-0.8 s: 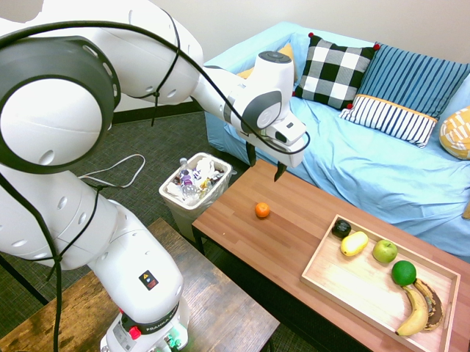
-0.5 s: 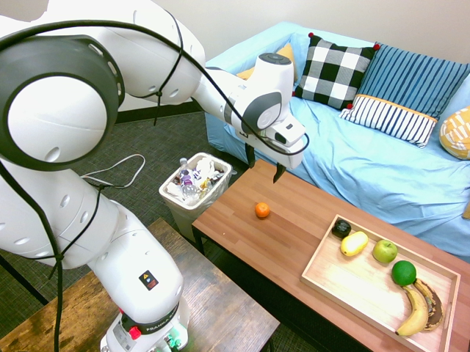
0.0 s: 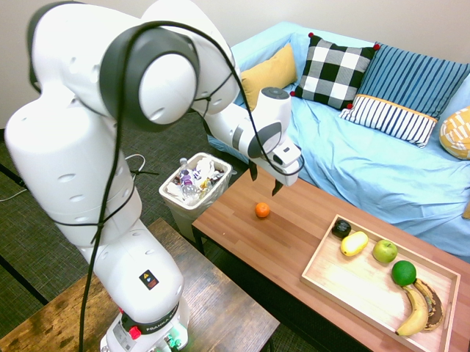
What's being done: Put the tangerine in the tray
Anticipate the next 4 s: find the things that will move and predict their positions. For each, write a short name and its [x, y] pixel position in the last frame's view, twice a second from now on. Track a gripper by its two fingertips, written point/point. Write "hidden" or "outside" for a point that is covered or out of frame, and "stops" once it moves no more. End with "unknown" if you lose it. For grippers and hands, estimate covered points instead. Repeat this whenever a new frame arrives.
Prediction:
orange tangerine: [262, 210] [262, 210] [262, 210] [262, 210] [267, 205] [302, 200] [363, 234] [379, 266] [370, 279]
gripper: [274, 196]/[257, 182] [275, 207]/[259, 195] [270, 216]/[255, 204] [269, 219]/[255, 207] [266, 215]/[257, 208] [299, 203]/[291, 195] [376, 235]/[366, 225] [385, 282]/[376, 270] [371, 292]/[363, 280]

